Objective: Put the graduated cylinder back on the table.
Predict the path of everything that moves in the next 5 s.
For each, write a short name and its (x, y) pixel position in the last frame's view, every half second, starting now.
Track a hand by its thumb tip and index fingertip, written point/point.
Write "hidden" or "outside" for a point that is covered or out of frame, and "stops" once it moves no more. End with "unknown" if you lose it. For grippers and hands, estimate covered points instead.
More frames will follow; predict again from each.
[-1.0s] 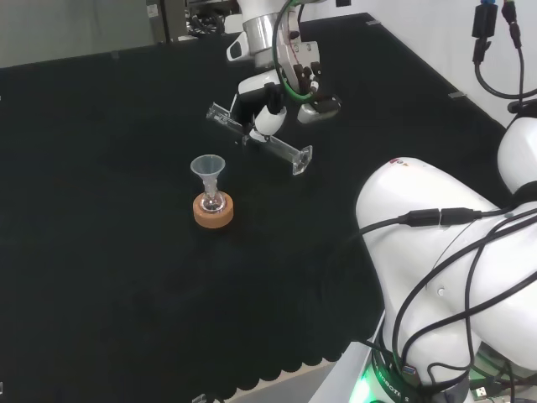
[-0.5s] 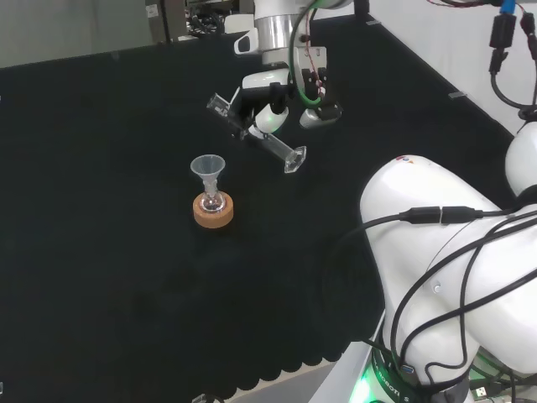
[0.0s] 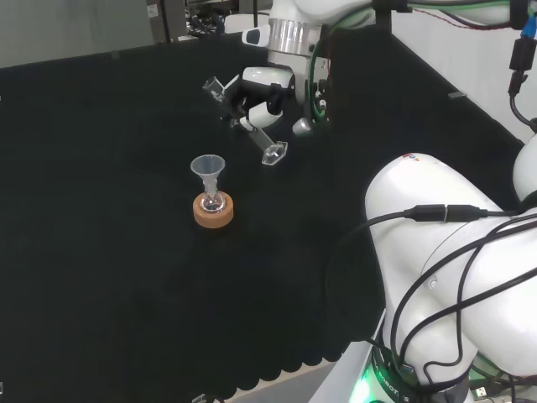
clear graduated cylinder: (244, 121) (233, 121) (222, 120) (215, 121) (215, 125) (217, 127) (221, 130) (225, 132) stops
white robot hand: (233, 123)/(223, 99) (223, 123)/(214, 101) (213, 124)/(205, 102) (207, 126)/(200, 105) (206, 129)/(200, 108) (208, 132)/(201, 110) (211, 135)/(203, 112) (214, 137)/(206, 114) (220, 132)/(211, 104) (227, 121)/(220, 85) (234, 110)/(228, 66)

